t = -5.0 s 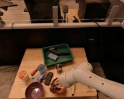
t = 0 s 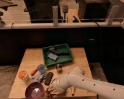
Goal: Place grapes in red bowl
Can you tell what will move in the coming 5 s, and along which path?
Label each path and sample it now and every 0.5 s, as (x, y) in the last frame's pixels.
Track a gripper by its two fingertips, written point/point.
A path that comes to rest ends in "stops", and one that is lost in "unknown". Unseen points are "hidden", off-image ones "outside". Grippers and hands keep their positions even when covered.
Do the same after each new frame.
purple grapes: (49, 94) (49, 94) (50, 93) (51, 92) (53, 91) (54, 89) (55, 88) (57, 86) stops
robot's right gripper: (52, 93)/(46, 88) (51, 94)/(46, 88) (50, 94)/(45, 89) (52, 88)/(52, 87) (56, 85)/(54, 82) (61, 89)/(58, 76) (61, 89)/(57, 78) stops

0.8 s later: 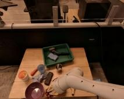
purple grapes: (49, 94) (51, 93) (52, 91) (54, 90) (55, 88) (56, 87) (57, 86) stops
robot's right gripper: (51, 94)/(45, 89) (50, 91)/(49, 89) (55, 86)/(54, 85) (60, 87)/(56, 78) (61, 90)/(57, 78) (61, 88)/(58, 77) stops

